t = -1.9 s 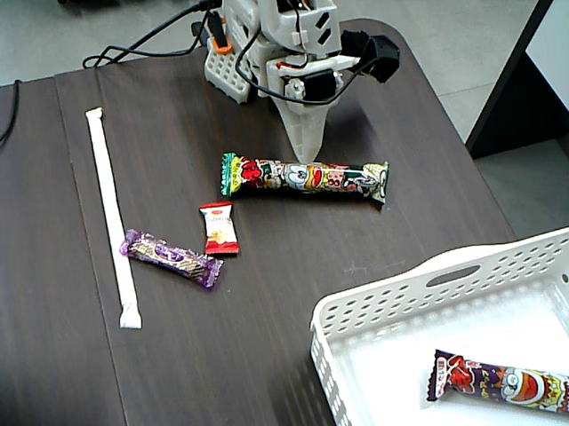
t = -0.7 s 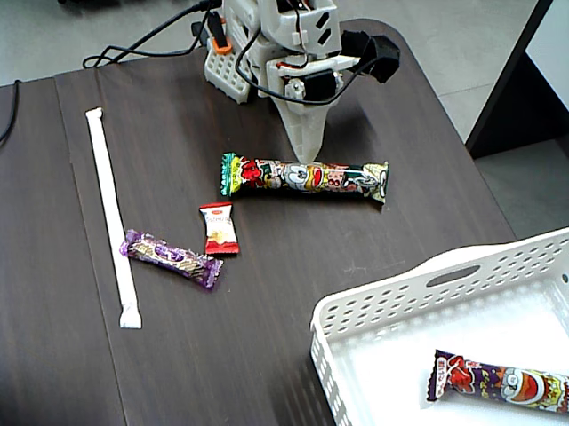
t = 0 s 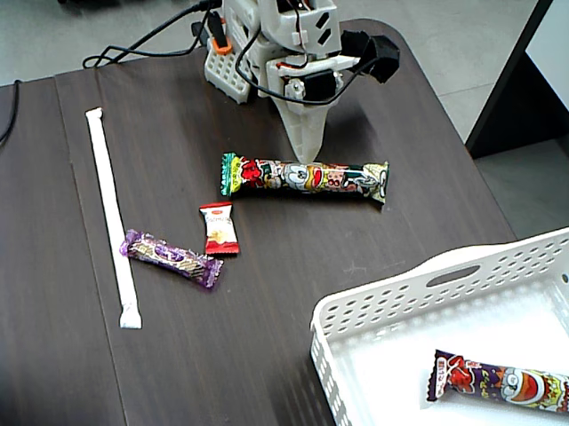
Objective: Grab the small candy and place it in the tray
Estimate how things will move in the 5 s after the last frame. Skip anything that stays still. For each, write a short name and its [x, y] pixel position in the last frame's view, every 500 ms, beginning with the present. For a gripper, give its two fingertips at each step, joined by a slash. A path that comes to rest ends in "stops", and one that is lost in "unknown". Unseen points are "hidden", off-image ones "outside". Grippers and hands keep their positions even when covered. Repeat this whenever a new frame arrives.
small red and white candy: [220, 228] [220, 228] [220, 228] [220, 228] [220, 228] [217, 229] [211, 232] [205, 234] [203, 235] stops
white robot gripper: [307, 162]/[304, 158] [307, 162]/[304, 158] [310, 157]/[308, 154] [293, 143]/[292, 139] [251, 163]/[254, 160] [220, 185]/[232, 182] [206, 212]/[231, 207] [193, 234]/[229, 226] [185, 236]/[225, 226] [177, 238]/[220, 226] [171, 240]/[217, 226]

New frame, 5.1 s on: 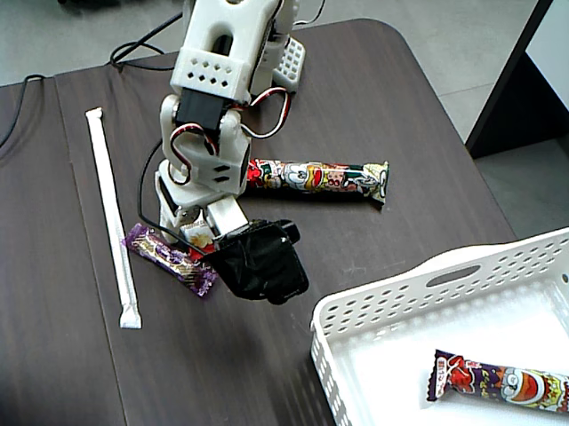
small red and white candy: [198, 235] [202, 233] [202, 233] [234, 195] [294, 212] [361, 244] [428, 275] [463, 321] [478, 328] stops
white robot gripper: [172, 241]/[217, 226] [185, 237]/[215, 227] [185, 237]/[215, 227] [213, 205]/[241, 192] [280, 223]/[297, 208] [357, 253]/[360, 238] [434, 283]/[424, 268] [471, 329]/[456, 314] [486, 337]/[470, 321] [497, 338]/[473, 320] [508, 340]/[474, 320]

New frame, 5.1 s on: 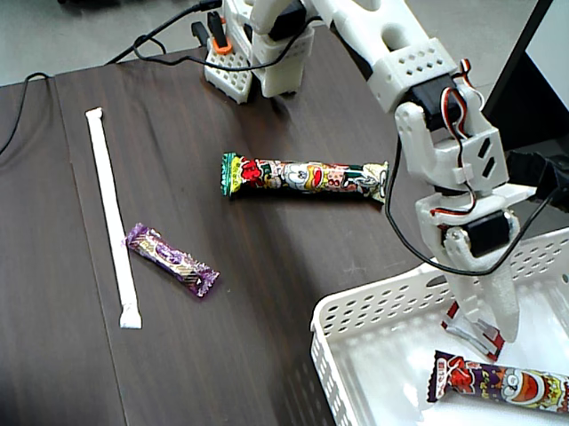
white robot gripper: [510, 341]/[474, 319] [482, 314]/[458, 297] [431, 256]/[427, 251] [365, 179]/[362, 174] [325, 146]/[323, 142] [312, 136]/[310, 133] [305, 141]/[304, 137] [303, 166]/[301, 162] stops

